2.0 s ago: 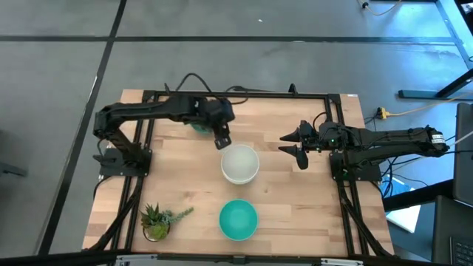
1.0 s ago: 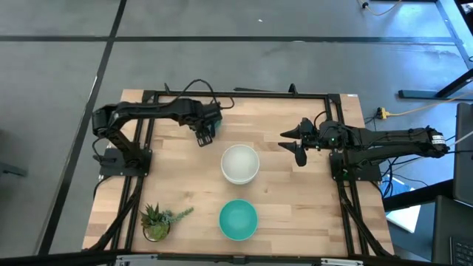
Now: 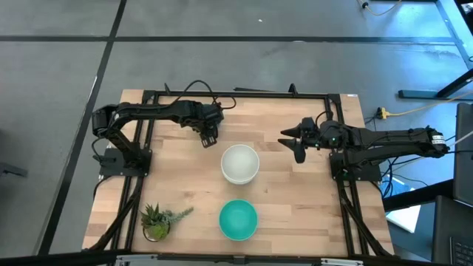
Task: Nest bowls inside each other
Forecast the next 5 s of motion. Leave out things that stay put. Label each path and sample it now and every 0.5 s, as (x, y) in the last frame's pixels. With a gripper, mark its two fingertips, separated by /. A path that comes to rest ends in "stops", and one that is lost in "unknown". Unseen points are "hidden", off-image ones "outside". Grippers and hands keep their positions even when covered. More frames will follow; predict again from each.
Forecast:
dark teal bowl: (205, 119) (206, 119) (206, 118) (206, 117) (205, 117) (202, 115) (212, 114) (223, 119) (239, 145) (239, 151) (239, 154)
robot's left gripper: (207, 125)/(210, 132) (207, 129)/(209, 136) (206, 127)/(208, 134) (206, 127)/(207, 134) (207, 130)/(207, 131) (204, 130)/(204, 130) (208, 118)/(208, 118) (217, 139)/(217, 139) (234, 161)/(234, 162) (239, 170)/(239, 170) (238, 172)/(238, 172)

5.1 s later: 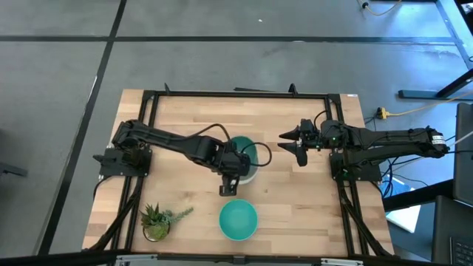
robot's left gripper: (238, 172)/(238, 172) (237, 174)/(237, 174) (238, 173)/(238, 175) (238, 167)/(238, 174) (239, 164)/(239, 171) (231, 136)/(233, 144) (195, 122)/(198, 130) (189, 133)/(191, 139) (190, 145)/(192, 152) (193, 150)/(194, 157) (193, 149)/(194, 156)
robot's right gripper: (278, 145)/(279, 137) (278, 146)/(280, 138) (278, 146)/(280, 138) (278, 146)/(280, 138) (278, 146)/(280, 138) (278, 146)/(280, 138) (278, 145)/(280, 137) (278, 144)/(280, 136) (278, 144)/(280, 136) (278, 162)/(277, 155) (273, 186)/(272, 177)

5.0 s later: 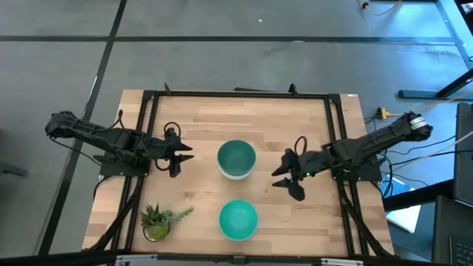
turquoise bowl: (238, 219) (238, 219) (238, 219) (238, 219) (238, 219) (238, 219) (237, 221) (244, 229) (242, 222) (240, 190) (238, 158)
robot's right gripper: (273, 186)/(272, 177) (261, 201)/(262, 192) (246, 208)/(249, 199) (248, 206)/(252, 200) (252, 211)/(256, 206) (252, 216)/(256, 210) (253, 214)/(255, 211) (254, 212)/(254, 212) (252, 206)/(252, 206) (244, 175)/(244, 175) (246, 136)/(246, 136)

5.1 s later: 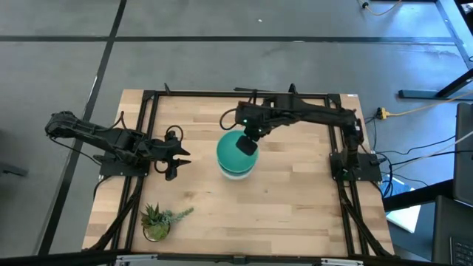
robot's left gripper: (191, 155)/(191, 161) (190, 155)/(190, 161) (190, 155)/(190, 161) (190, 152)/(191, 159) (180, 134)/(180, 141) (175, 121)/(177, 128) (171, 109)/(176, 115) (174, 107)/(179, 113) (174, 111)/(180, 116) stops
robot's right gripper: (248, 135)/(248, 135) (244, 143)/(245, 142) (242, 145)/(245, 140) (237, 123)/(242, 113) (277, 112)/(282, 100) (294, 115)/(300, 105) (301, 117)/(307, 109) stops

